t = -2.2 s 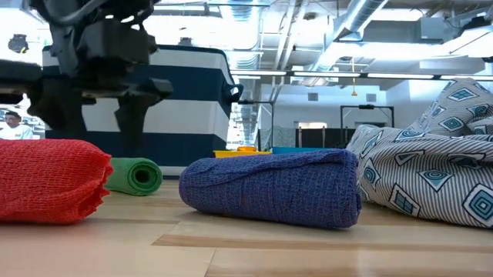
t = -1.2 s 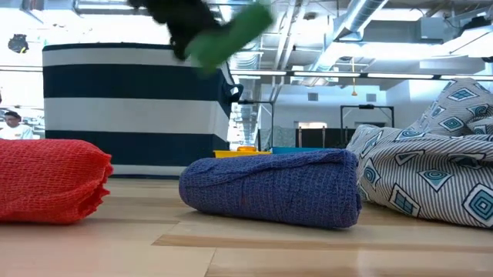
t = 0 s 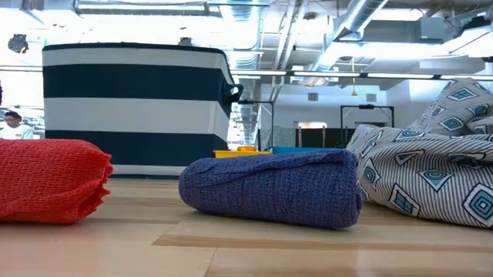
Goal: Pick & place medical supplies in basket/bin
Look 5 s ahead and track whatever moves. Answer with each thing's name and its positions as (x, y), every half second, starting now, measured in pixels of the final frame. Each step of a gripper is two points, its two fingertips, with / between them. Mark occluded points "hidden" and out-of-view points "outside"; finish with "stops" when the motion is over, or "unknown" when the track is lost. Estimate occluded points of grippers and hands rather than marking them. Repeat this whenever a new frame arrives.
green bandage roll: hidden hidden hidden hidden hidden hidden (325, 70) (301, 109) (294, 129) (287, 136) (281, 142)
robot's left gripper: outside outside outside outside (158, 90)/(153, 80) (115, 85)/(110, 68) (137, 63)/(137, 38) (140, 60)/(141, 33) (147, 57)/(151, 30) (148, 55)/(152, 32) (151, 53)/(155, 30)
robot's right gripper: outside outside outside outside outside outside/(348, 5) (304, 61)/(308, 64) (303, 97)/(307, 102) (284, 136)/(288, 140) (273, 129)/(278, 137) (273, 128)/(282, 140)

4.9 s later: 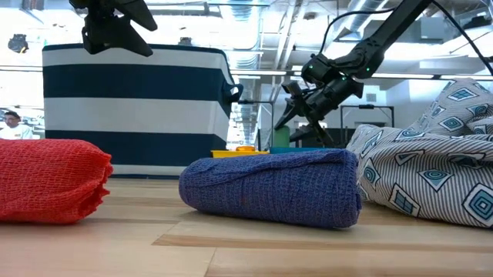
red bandage roll: (45, 182) (45, 182) (45, 182) (45, 182) (45, 182) (45, 182) (45, 182) (84, 162) (133, 138) (183, 113) hidden
robot's left gripper: (151, 53)/(155, 30) (154, 49)/(158, 25) (155, 49)/(159, 25) (155, 49)/(159, 25) (156, 49)/(161, 25) (158, 47)/(164, 23) (27, 0)/outside (56, 140)/outside (43, 196)/outside (174, 138)/(171, 136) outside
robot's right gripper: (273, 128)/(282, 140) (273, 127)/(281, 139) (274, 128)/(282, 140) (278, 134)/(287, 147) (271, 118)/(279, 133) (264, 88)/(269, 106) (268, 10)/(268, 39) outside/(269, 7) outside outside outside

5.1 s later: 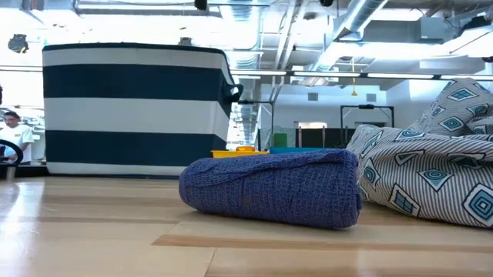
red bandage roll: hidden hidden hidden hidden hidden (268, 3) (279, 30) (295, 72) (310, 112) (304, 131) (302, 137)
robot's left gripper: outside outside outside outside outside (237, 21)/(242, 1) (168, 56)/(167, 37) (145, 55)/(146, 36) (146, 54)/(147, 36) (152, 58)/(156, 41) (158, 61)/(163, 45)
robot's right gripper: outside outside outside outside outside outside (264, 20)/(266, 28) (281, 82)/(285, 86) (299, 105)/(304, 109) (293, 124)/(297, 127) (289, 139)/(293, 141)

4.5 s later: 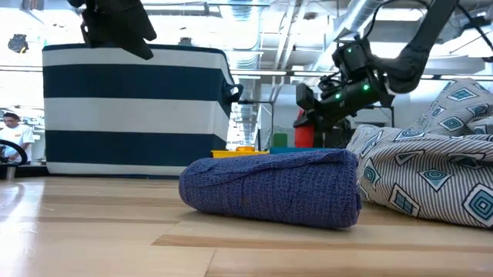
red bandage roll: (304, 131) (302, 137) (299, 142) (298, 147) stops
robot's left gripper: (152, 58)/(156, 41) (158, 61)/(163, 45) (159, 60)/(164, 45) (163, 56)/(168, 40) (163, 55)/(169, 38) (164, 55)/(168, 38) (162, 61)/(161, 47) (124, 57)/(113, 40) (92, 54)/(74, 35) (85, 56)/(66, 39) (81, 61)/(63, 40)
robot's right gripper: (293, 124)/(297, 127) (289, 139)/(293, 141) (287, 141)/(291, 143) (284, 141)/(292, 145) (282, 129)/(293, 134) (295, 92)/(305, 99) (320, 33)/(320, 58) outside outside/(306, 20) (205, 18)/(238, 99) (222, 114)/(255, 143)

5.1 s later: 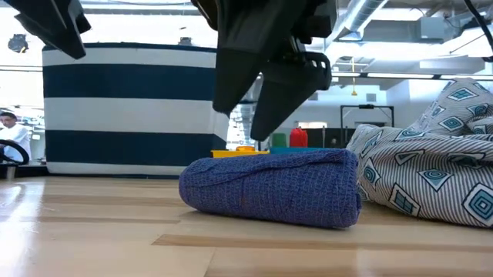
blue bandage roll: (272, 189) (272, 189) (266, 135) (260, 81) (282, 47) (323, 25) (361, 56) (377, 68) (336, 58) (304, 42) (308, 47)
robot's left gripper: (79, 56)/(60, 33) (55, 44)/(26, 14) (52, 44)/(22, 13) (51, 44)/(24, 13) (94, 54)/(83, 34) (139, 64)/(139, 54) (164, 77)/(170, 70) (199, 71)/(209, 62) (203, 70)/(214, 62) stops
robot's right gripper: (219, 118)/(252, 142) (218, 202)/(255, 206) (228, 220)/(255, 218) (218, 121)/(234, 124) (270, 19)/(286, 22) (307, 24)/(321, 29) (347, 55)/(358, 58) (353, 71)/(364, 71) (347, 63)/(356, 64) (281, 32)/(284, 39) (295, 35)/(294, 44)

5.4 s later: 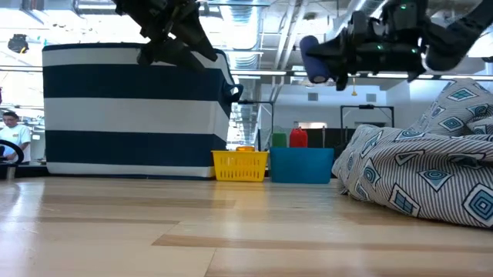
blue bandage roll: (314, 59) (308, 90) (302, 106) (301, 98) (304, 126) (246, 165) (196, 177) (218, 176) (220, 176) (209, 177) (202, 178)
robot's left gripper: (206, 71)/(216, 60) (208, 75)/(218, 63) (207, 75)/(217, 63) (205, 70)/(214, 56) (204, 67)/(211, 53) (176, 69)/(178, 54) (115, 73)/(110, 56) (83, 78)/(72, 60) (99, 72)/(91, 55) (102, 69)/(93, 51) (103, 68)/(95, 50)
robot's right gripper: (304, 50)/(303, 59) (303, 83)/(307, 89) (289, 98)/(294, 104) (283, 87)/(286, 99) (276, 109)/(278, 130) (219, 146)/(233, 180) (222, 129)/(235, 157) (256, 114)/(266, 140) (249, 131)/(266, 158) (209, 103)/(226, 132) (167, 121)/(184, 144)

